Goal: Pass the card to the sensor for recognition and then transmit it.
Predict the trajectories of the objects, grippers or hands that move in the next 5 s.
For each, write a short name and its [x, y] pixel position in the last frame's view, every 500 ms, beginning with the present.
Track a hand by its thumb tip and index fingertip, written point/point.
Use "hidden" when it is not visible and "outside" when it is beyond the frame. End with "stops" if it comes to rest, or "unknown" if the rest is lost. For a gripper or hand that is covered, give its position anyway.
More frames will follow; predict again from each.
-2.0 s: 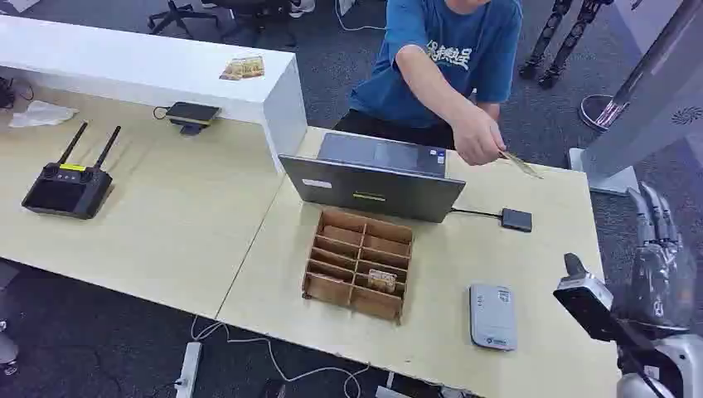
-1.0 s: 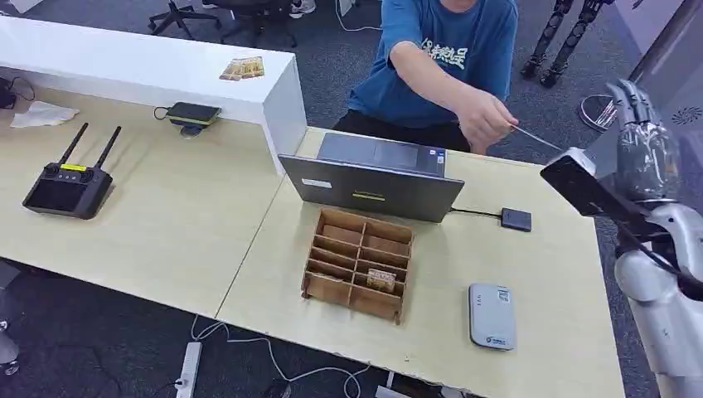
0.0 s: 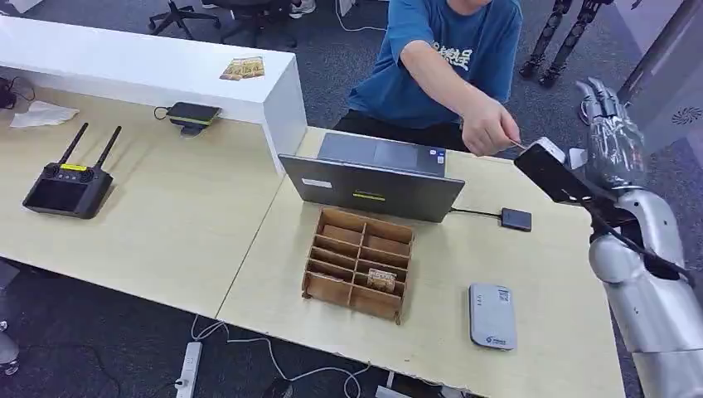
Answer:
gold printed card: [535, 152] [547, 141] [550, 141] [571, 157] [592, 202] [580, 260] [546, 301] [524, 312] [528, 318] [532, 324] [538, 321]
robot hand: [560, 153]/[578, 82] [562, 147]/[555, 129] [565, 147]/[564, 131] [586, 164]/[588, 145] [603, 208]/[611, 193] [591, 264]/[597, 250] [558, 305]/[560, 290] [535, 317]/[538, 301] [538, 323]/[542, 307] [541, 329]/[546, 313] [547, 325]/[552, 310]
human hand on the left: [518, 141]/[509, 146] [524, 134]/[516, 144] [492, 129]/[488, 143] [378, 126]/[371, 135] outside outside outside outside outside outside outside

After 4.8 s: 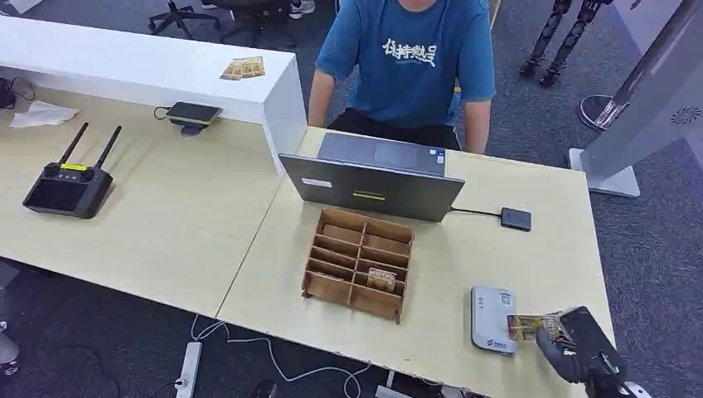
gold printed card: [534, 328] [544, 311] [554, 295] [564, 278] [544, 296] [525, 313] [508, 321] [492, 323] [488, 320] [490, 286] [505, 225]
robot hand: [543, 332]/[548, 317] [554, 314]/[558, 299] [565, 296]/[569, 282] [576, 278]/[579, 265] [555, 294]/[556, 279] [533, 310]/[534, 293] [516, 317]/[516, 297] [501, 319]/[500, 295] [497, 314]/[493, 289] [501, 284]/[501, 263] [517, 226]/[522, 208]

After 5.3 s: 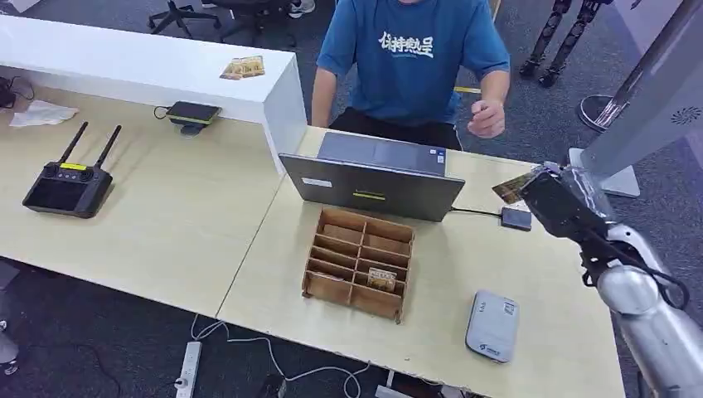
gold printed card: [518, 186] [464, 146] [410, 107] [356, 67] [272, 55] [259, 63] stops
robot hand: [531, 189]/[538, 170] [516, 170]/[532, 134] [501, 150]/[526, 97] [485, 131]/[520, 60] [508, 140]/[541, 75] [522, 190]/[559, 124] [504, 265]/[544, 196] [476, 317]/[512, 250] [439, 337]/[475, 271] [409, 340]/[435, 276] [394, 331]/[403, 269]
human hand on the right: [473, 108]/[472, 119] [439, 92]/[436, 102] [404, 77]/[400, 86] [369, 62]/[364, 69] [313, 45]/[304, 51] [352, 55]/[345, 60] [365, 54]/[359, 59] [367, 51]/[362, 57] [366, 51]/[362, 57] [375, 77]/[371, 85] [399, 127]/[400, 137]

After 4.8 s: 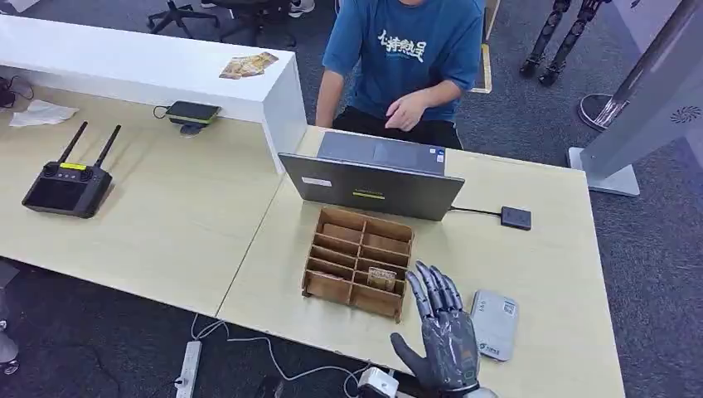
robot hand: [395, 336]/[409, 274] [390, 325]/[394, 263] [379, 320]/[381, 256] [371, 322]/[367, 258] [367, 321]/[362, 258] [366, 320]/[361, 259] [366, 319]/[361, 258] [366, 318]/[361, 257] [366, 317]/[361, 255] [368, 307]/[364, 275] [368, 303]/[363, 283]
human hand on the right: [388, 112]/[387, 125] [411, 142]/[413, 150] outside outside outside outside outside outside outside outside outside

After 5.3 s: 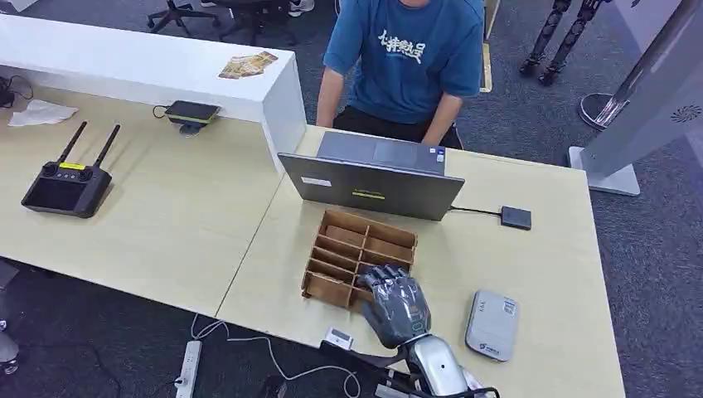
robot hand: [366, 307]/[359, 278] [362, 308]/[359, 269] [362, 318]/[358, 257] [367, 311]/[361, 271] [371, 304]/[364, 286] [374, 304]/[367, 285] [376, 309]/[369, 274] [378, 314]/[371, 263] [385, 332]/[379, 273] [378, 344]/[374, 284] [372, 340]/[366, 281]

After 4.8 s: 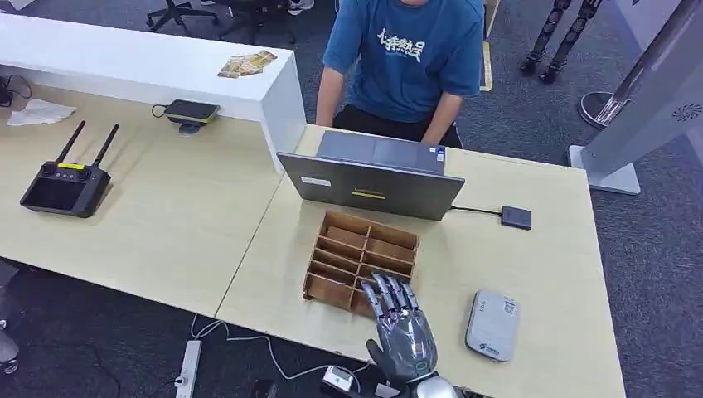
gold printed card: hidden hidden hidden hidden [391, 301] [393, 284] [421, 232] [465, 165] [509, 98] [464, 77] [437, 65]
robot hand: [370, 343]/[365, 284] [376, 334]/[370, 276] [387, 321]/[383, 271] [389, 313]/[388, 287] [391, 308]/[388, 292] [396, 290]/[396, 276] [425, 237]/[429, 221] [468, 169]/[475, 150] [511, 100]/[522, 79] [510, 118]/[535, 65] [510, 129]/[544, 57]
human hand on the right: outside outside outside outside outside outside outside outside [504, 86]/[499, 103] [466, 69]/[457, 81] [443, 59]/[433, 67]

